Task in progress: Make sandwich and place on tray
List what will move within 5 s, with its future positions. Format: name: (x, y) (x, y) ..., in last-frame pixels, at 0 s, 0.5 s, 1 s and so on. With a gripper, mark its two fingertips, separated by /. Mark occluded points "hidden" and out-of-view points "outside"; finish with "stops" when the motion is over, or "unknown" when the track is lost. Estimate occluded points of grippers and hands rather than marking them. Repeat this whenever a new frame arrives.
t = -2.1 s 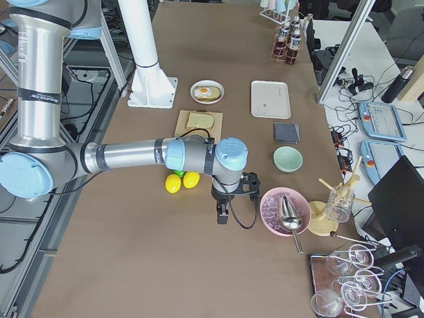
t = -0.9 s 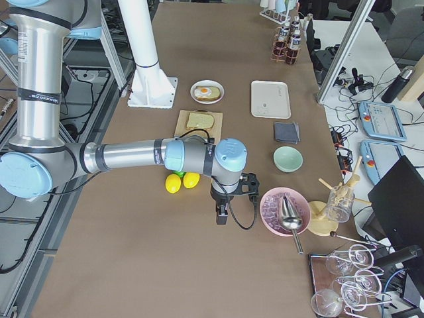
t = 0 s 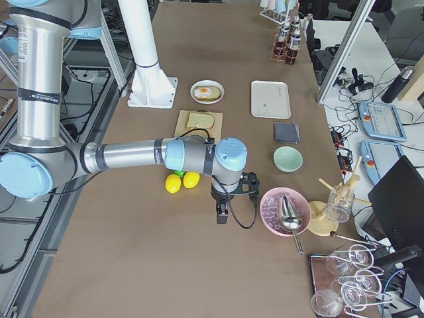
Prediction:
robot's right gripper: (219, 197)/(220, 220) (217, 198)/(218, 221) (218, 196)/(219, 219) (218, 196)/(219, 219) (217, 196)/(218, 219) (218, 196)/(219, 219) (218, 196)/(219, 219) (222, 190)/(224, 213) (227, 180)/(231, 203) (240, 167)/(245, 189) (249, 154)/(254, 176)

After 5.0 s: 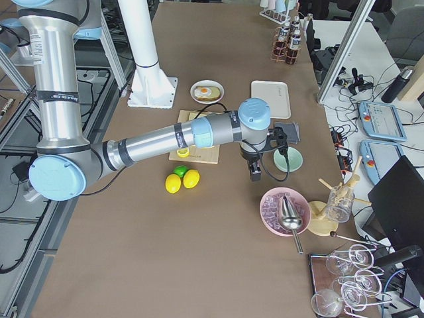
robot's left gripper: outside (252, 0)/(246, 4) (248, 14)/(244, 17) (243, 32)/(239, 35) (240, 41)/(239, 43) (240, 44)/(238, 47) stops
robot's right gripper: (248, 156)/(253, 177) (253, 143)/(258, 163) (247, 127)/(250, 146) (240, 112)/(241, 129) (234, 113)/(234, 130) (222, 112)/(222, 128) (212, 111)/(212, 126) (205, 114)/(205, 129) (201, 115)/(201, 130) (199, 121)/(199, 131) (198, 123)/(198, 132)

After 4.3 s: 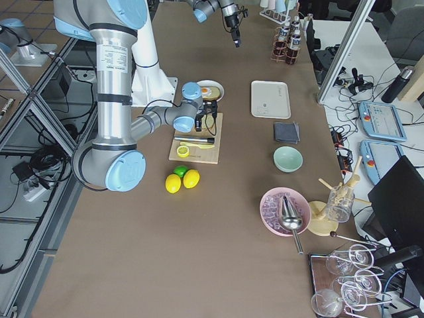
plain bread slice: (200, 121) (200, 121) (200, 121) (200, 121) (205, 113) (207, 104) (207, 95) (207, 91) (208, 90) (208, 89) hidden
robot's right gripper: (200, 118)/(200, 131) (198, 122)/(198, 132) (198, 125)/(198, 130) (198, 122)/(198, 123) (202, 115)/(202, 116) (206, 102)/(206, 103) (202, 94)/(202, 95) (200, 88)/(200, 89) (204, 90)/(204, 91) stops

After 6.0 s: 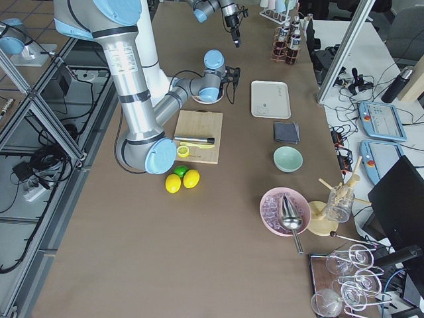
robot's left gripper: (239, 45)/(238, 48) (231, 53)/(231, 55) (219, 65)/(217, 68) (214, 71)/(213, 73) (207, 78)/(206, 80) (206, 80)/(206, 82) stops
robot's right gripper: (223, 79)/(220, 95) (241, 95)/(238, 110) (247, 130)/(248, 146) (243, 155)/(247, 174) (243, 157)/(248, 177) stops

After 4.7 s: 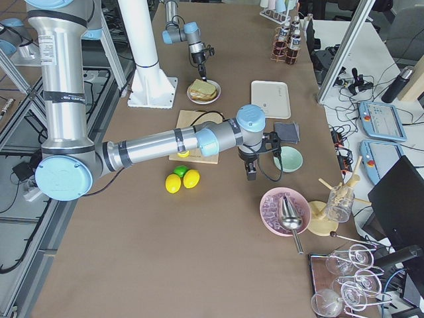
plain bread slice: (203, 87) (211, 83) (218, 79) (226, 76) (240, 79) (254, 83) (267, 86) (269, 89) (270, 91) stops
round white plate: (204, 92) (211, 88) (219, 84) (227, 81) (241, 84) (256, 87) (268, 90) (270, 93) (271, 95) stops
bread slice with fried egg: (203, 93) (211, 89) (219, 85) (227, 82) (241, 85) (255, 88) (268, 92) (269, 94) (271, 97) stops
robot's left gripper: (205, 83)/(205, 83) (206, 81)/(206, 81) (211, 77)/(211, 77) (221, 73)/(222, 73) (233, 71)/(233, 71) (247, 75)/(247, 75) (257, 83)/(257, 83) (260, 85)/(260, 85) stops

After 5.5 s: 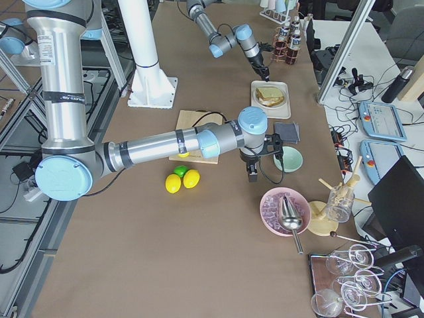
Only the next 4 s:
robot's left gripper: (263, 81)/(267, 82) (261, 71)/(267, 74) (258, 55)/(263, 57) (257, 48)/(261, 51) (253, 40)/(257, 43) (254, 20)/(254, 24) (252, 0)/(249, 5) outside outside
robot's right gripper: (248, 158)/(251, 179) (248, 159)/(251, 180) (248, 168)/(250, 189) (244, 174)/(245, 196) (241, 178)/(242, 199) (241, 178)/(242, 199) (241, 178)/(242, 200) (237, 182)/(237, 204) (230, 192)/(231, 214)

